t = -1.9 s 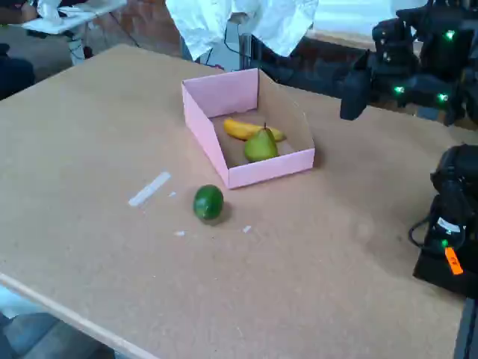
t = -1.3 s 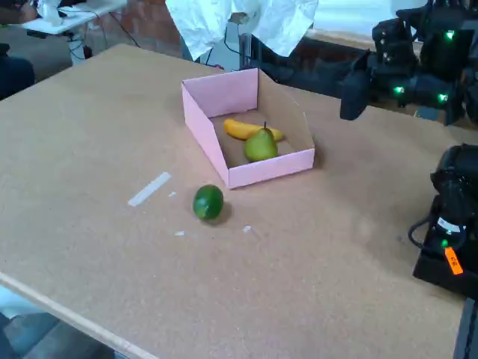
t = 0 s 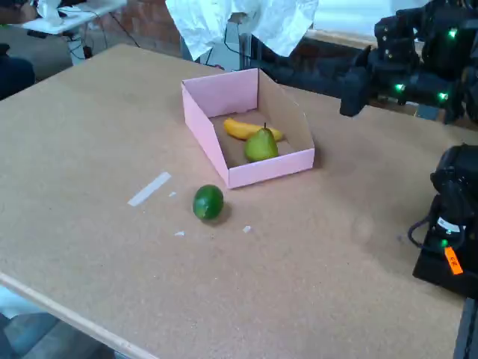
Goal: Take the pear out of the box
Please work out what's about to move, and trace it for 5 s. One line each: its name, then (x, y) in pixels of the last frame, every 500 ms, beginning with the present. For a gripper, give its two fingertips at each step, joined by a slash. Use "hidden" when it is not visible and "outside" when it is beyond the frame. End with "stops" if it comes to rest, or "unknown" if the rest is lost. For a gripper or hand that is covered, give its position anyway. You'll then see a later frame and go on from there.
gripper: (315, 64)/(315, 64) (338, 65)/(338, 65) (348, 70)/(348, 70) (331, 85)/(331, 85) (312, 86)/(312, 86) (298, 99)/(298, 99) (296, 100)/(296, 100) (294, 106)/(294, 106) (292, 112)/(292, 112) (283, 110)/(283, 110) (275, 111)/(275, 111)

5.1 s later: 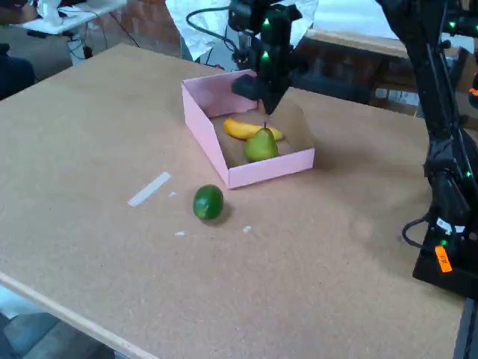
gripper: (270, 114)/(271, 114) (263, 115)/(263, 115) (264, 114)/(264, 114) (269, 116)/(269, 116) (264, 117)/(270, 114) (263, 119)/(273, 112) (259, 121)/(276, 109) (255, 118)/(272, 103) (251, 132)/(269, 118) (254, 140)/(271, 127) (254, 141)/(272, 127)

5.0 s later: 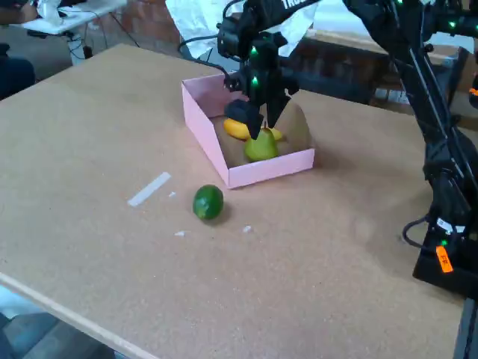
green pear: (261, 147) (261, 147) (261, 147) (261, 147) (261, 147) (261, 147) (261, 147) (263, 140) (266, 131) (268, 128) (267, 132)
gripper: (254, 141)/(272, 127) (257, 146)/(275, 132) (258, 146)/(276, 132) (257, 143)/(272, 132) (257, 143)/(271, 132) (259, 142)/(269, 133) (259, 142)/(270, 134) (260, 132)/(271, 124) (265, 122)/(275, 114) (267, 117)/(278, 108) (264, 122)/(275, 113)

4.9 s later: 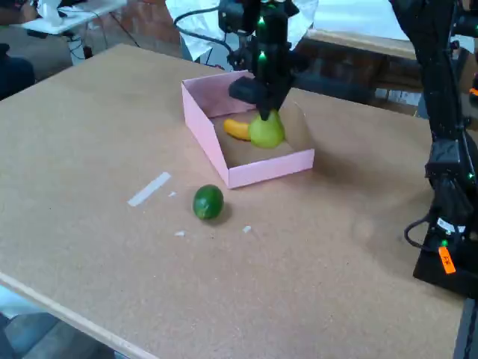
green pear: (267, 130) (272, 139) (288, 153) (289, 168) (289, 184) (291, 200) (294, 210) (295, 212) (299, 217) (295, 216) (291, 214)
gripper: (265, 120)/(276, 111) (272, 128)/(282, 119) (287, 143)/(298, 134) (288, 159)/(298, 149) (287, 171)/(297, 160) (289, 190)/(299, 179) (294, 200)/(304, 189) (295, 201)/(305, 190) (293, 203)/(306, 188) (291, 202)/(304, 188) (289, 188)/(302, 174)

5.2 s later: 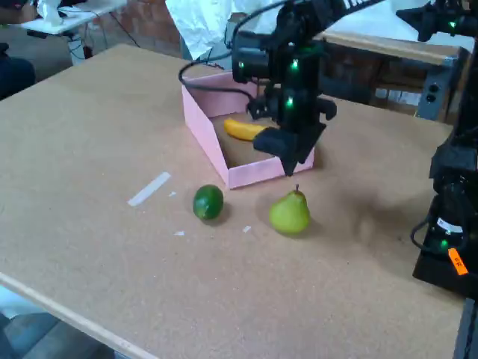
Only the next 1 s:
gripper: (289, 177)/(302, 163) (290, 163)/(304, 149) (290, 163)/(303, 149)

